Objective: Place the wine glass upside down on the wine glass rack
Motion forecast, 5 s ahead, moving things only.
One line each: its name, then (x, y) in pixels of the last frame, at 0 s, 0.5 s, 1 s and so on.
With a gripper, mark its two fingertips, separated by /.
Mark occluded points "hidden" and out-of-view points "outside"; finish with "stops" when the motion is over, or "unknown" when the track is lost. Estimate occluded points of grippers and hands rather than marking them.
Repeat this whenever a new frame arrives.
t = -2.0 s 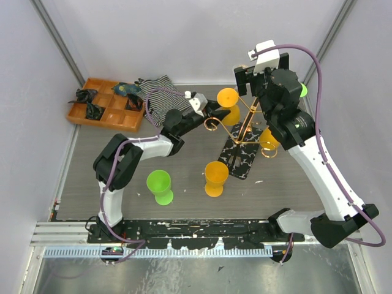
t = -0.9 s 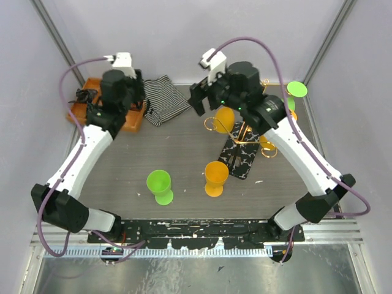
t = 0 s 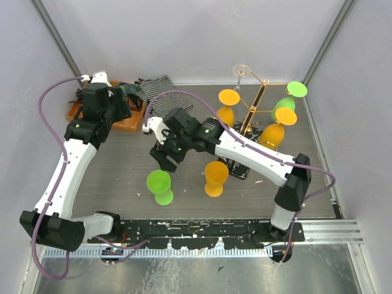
green plastic wine glass: (160, 186) (163, 180) (166, 174) (170, 120) (155, 116) (149, 113) (150, 112) (148, 103) (145, 94) (175, 118) (192, 140)
robot's left gripper: (114, 110)/(128, 107) (111, 114)/(126, 111) (110, 117)/(125, 111) (124, 118)/(129, 104) (139, 114)/(136, 101) (143, 112)/(140, 100) (143, 104)/(143, 103) (146, 99)/(146, 99) (140, 78)/(140, 78) (180, 104)/(180, 104) (197, 129)/(197, 129)
robot's right gripper: (163, 168)/(170, 153) (163, 180)/(167, 171) (171, 165)/(171, 165) (181, 112)/(181, 112) (168, 110)/(168, 110) (163, 107)/(163, 107) (162, 107)/(162, 107) (158, 115)/(167, 107) (171, 119)/(191, 101) (211, 82)/(238, 72) (227, 77)/(255, 69)

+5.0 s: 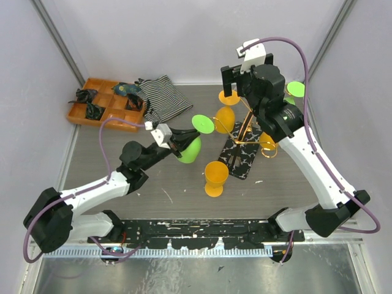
green plastic wine glass: (193, 142) (202, 142) (205, 137) (206, 134) (202, 135) (206, 140) stops
robot's left gripper: (198, 130)/(198, 130) (208, 132)/(208, 132) (216, 130)/(216, 130) (209, 122)/(209, 122) (204, 124)/(204, 124) (208, 124)/(215, 133) (194, 131)/(203, 140) (149, 121)/(166, 125) (139, 111)/(154, 110) (137, 113)/(151, 112) (130, 116)/(144, 115)
robot's right gripper: (227, 77)/(254, 69) (226, 78)/(253, 70) (228, 77)/(254, 69) (229, 77)/(256, 69) (229, 78)/(255, 70) (228, 78)/(255, 70) (228, 82)/(254, 73) (203, 103)/(225, 90) (186, 165)/(201, 147) (202, 186)/(215, 172) (202, 191)/(211, 180)

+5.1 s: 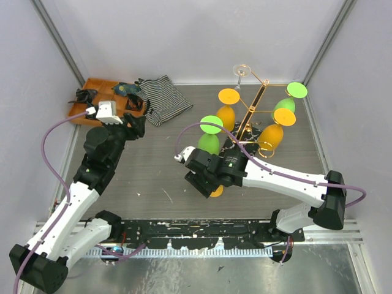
orange plastic wine glass: (216, 178) (213, 172) (184, 142) (171, 117) (162, 114) (154, 118) (154, 119) (156, 116) (149, 115) (140, 106) (161, 116)
robot's left gripper: (130, 116)/(144, 115) (126, 119)/(141, 116) (118, 124)/(127, 110) (130, 136)/(125, 119) (140, 131)/(134, 114) (146, 123)/(142, 114) (147, 119)/(145, 114) (148, 114)/(148, 114) (140, 111)/(140, 111) (123, 89)/(123, 89) (159, 100)/(159, 100)
robot's right gripper: (203, 191)/(211, 181) (205, 177)/(205, 177) (180, 151)/(180, 151) (171, 124)/(171, 124) (161, 128)/(161, 128) (154, 133)/(154, 133) (152, 134)/(152, 134) (153, 132)/(153, 132) (152, 140)/(160, 125) (168, 117)/(186, 97) (219, 76)/(240, 65)

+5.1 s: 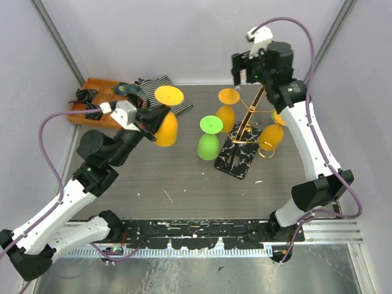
orange plastic wine glass: (166, 118) (205, 141) (238, 160) (241, 166) (240, 164) (243, 160) (246, 159) (254, 160) (256, 163) (258, 167) (254, 166)
robot's left gripper: (169, 106)/(169, 106) (219, 140)/(219, 140) (245, 156)/(245, 156) (244, 158)/(244, 158) (243, 155)/(243, 155) (245, 151)/(245, 151) (249, 150)/(249, 150) (258, 152)/(258, 152) (264, 154)/(264, 154) (267, 161)/(267, 161) (258, 160)/(258, 160)
robot's right gripper: (231, 71)/(254, 63) (270, 64)/(294, 62) (284, 48)/(311, 48) (284, 49)/(311, 48) (284, 50)/(311, 49) (284, 52)/(311, 50) (285, 52)/(312, 50) (284, 55)/(311, 53) stops

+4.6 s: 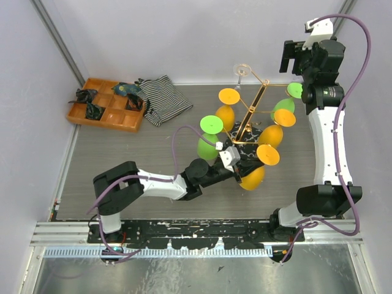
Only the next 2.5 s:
robot's left gripper: (263, 161)/(263, 161) (253, 158)/(256, 163) (240, 162)/(246, 172) (217, 146)/(233, 166) (170, 116)/(195, 127) (125, 88)/(151, 86)
robot's right gripper: (285, 57)/(312, 54) (285, 56)/(313, 54) (284, 56)/(312, 54) (284, 51)/(312, 50) (288, 44)/(316, 46) (298, 40)/(327, 46)

